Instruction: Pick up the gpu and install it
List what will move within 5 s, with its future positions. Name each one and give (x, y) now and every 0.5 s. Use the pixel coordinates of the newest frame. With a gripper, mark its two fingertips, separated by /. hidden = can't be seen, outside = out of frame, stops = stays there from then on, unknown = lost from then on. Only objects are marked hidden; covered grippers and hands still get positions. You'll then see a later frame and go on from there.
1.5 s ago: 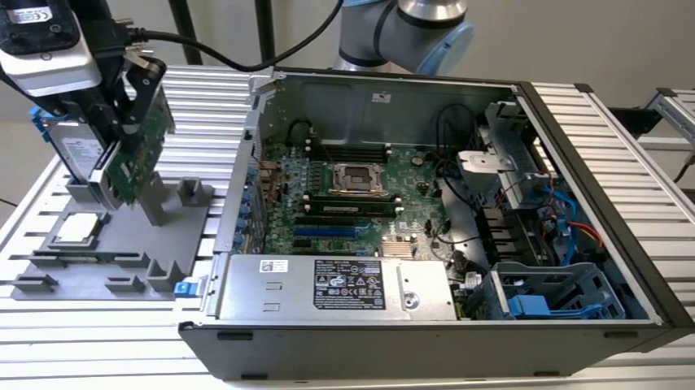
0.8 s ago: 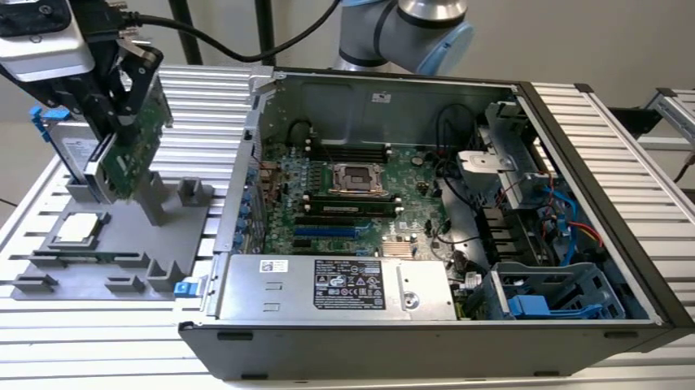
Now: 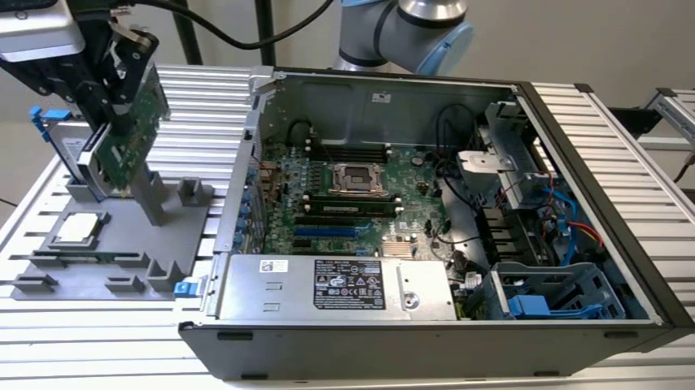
green graphics card: (124, 138) (120, 131) (117, 125) (113, 119) (110, 113) (108, 108) (106, 105) (108, 105) (110, 105) (115, 105) (119, 105)
gripper: (117, 131)/(117, 131) (114, 124)/(114, 124) (111, 118)/(111, 118) (107, 110)/(107, 110) (103, 103)/(103, 103) (100, 98)/(100, 98) (99, 95)/(99, 95) (99, 95)/(99, 95) (104, 95)/(104, 95) (109, 95)/(109, 95) (114, 95)/(114, 95)

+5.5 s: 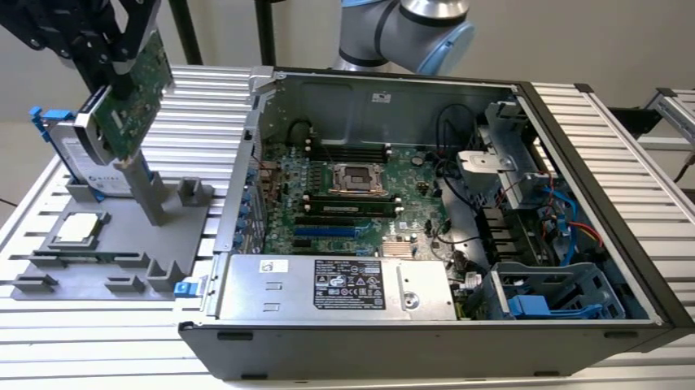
green graphics card: (123, 105) (127, 106) (131, 107) (135, 107) (139, 107) (143, 108) (146, 108) (149, 108) (152, 109) (155, 109) (159, 109)
gripper: (118, 95)/(118, 95) (122, 95)/(122, 95) (126, 95)/(126, 95) (130, 95)/(130, 95) (135, 95)/(135, 95) (138, 95)/(138, 95) (142, 95)/(142, 95) (145, 95)/(145, 95) (147, 95)/(147, 95) (151, 95)/(151, 95) (156, 95)/(156, 95)

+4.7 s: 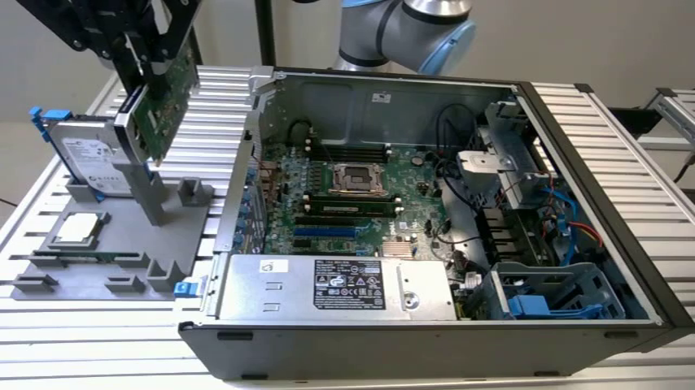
green graphics card: (156, 109) (160, 109) (163, 109) (164, 109) (169, 109) (175, 109) (180, 109) (186, 109) (192, 109) (198, 109) (202, 109)
gripper: (153, 95)/(153, 95) (157, 95)/(157, 95) (159, 94)/(159, 94) (161, 93)/(161, 93) (164, 93)/(164, 93) (169, 93)/(169, 93) (177, 92)/(177, 92) (184, 92)/(184, 92) (191, 92)/(191, 92) (197, 92)/(197, 92) (202, 92)/(202, 92)

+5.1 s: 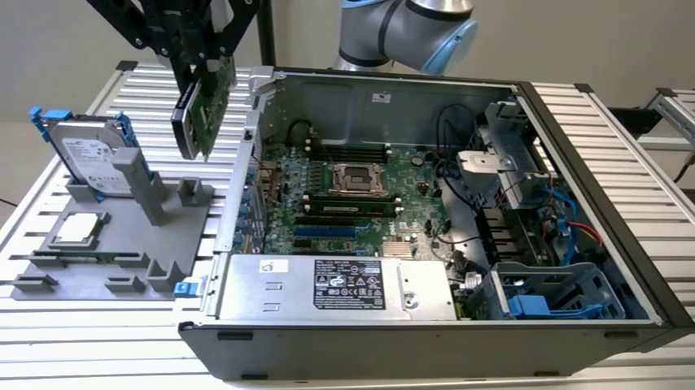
green graphics card: (203, 109) (208, 109) (213, 108) (217, 108) (222, 108) (227, 108) (231, 108) (235, 107) (239, 107) (244, 107) (250, 106)
gripper: (203, 92)/(203, 92) (208, 91)/(208, 91) (212, 91)/(212, 91) (217, 91)/(217, 91) (222, 91)/(222, 91) (227, 91)/(227, 91) (232, 90)/(232, 90) (236, 90)/(236, 90) (241, 90)/(241, 90) (248, 89)/(248, 89) (255, 89)/(255, 89)

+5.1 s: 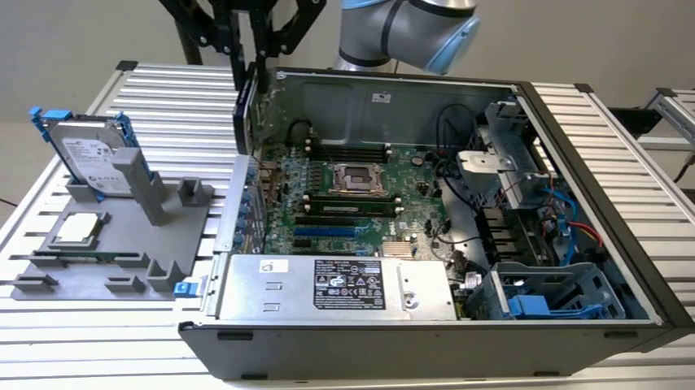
green graphics card: (251, 106) (256, 106) (260, 106) (265, 106) (269, 105) (273, 105) (277, 105) (281, 105) (285, 105) (290, 104) (297, 104)
gripper: (256, 89)/(256, 89) (262, 88)/(262, 88) (267, 88)/(267, 88) (271, 87)/(271, 87) (276, 87)/(276, 87) (280, 87)/(280, 87) (284, 86)/(284, 86) (288, 86)/(288, 86) (292, 86)/(292, 86) (296, 86)/(296, 86) (304, 86)/(304, 86)

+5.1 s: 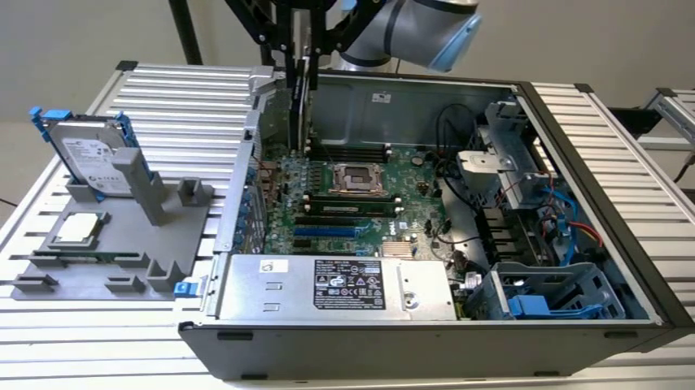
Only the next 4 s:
green graphics card: (299, 104) (307, 104) (314, 104) (320, 104) (321, 104) (322, 104) (323, 104) (327, 104) (335, 104)
gripper: (305, 86)/(305, 86) (313, 86)/(313, 86) (320, 86)/(320, 86) (325, 86)/(325, 86) (327, 86)/(327, 86) (327, 86)/(327, 86) (327, 86)/(327, 86) (330, 85)/(330, 85) (339, 85)/(339, 85)

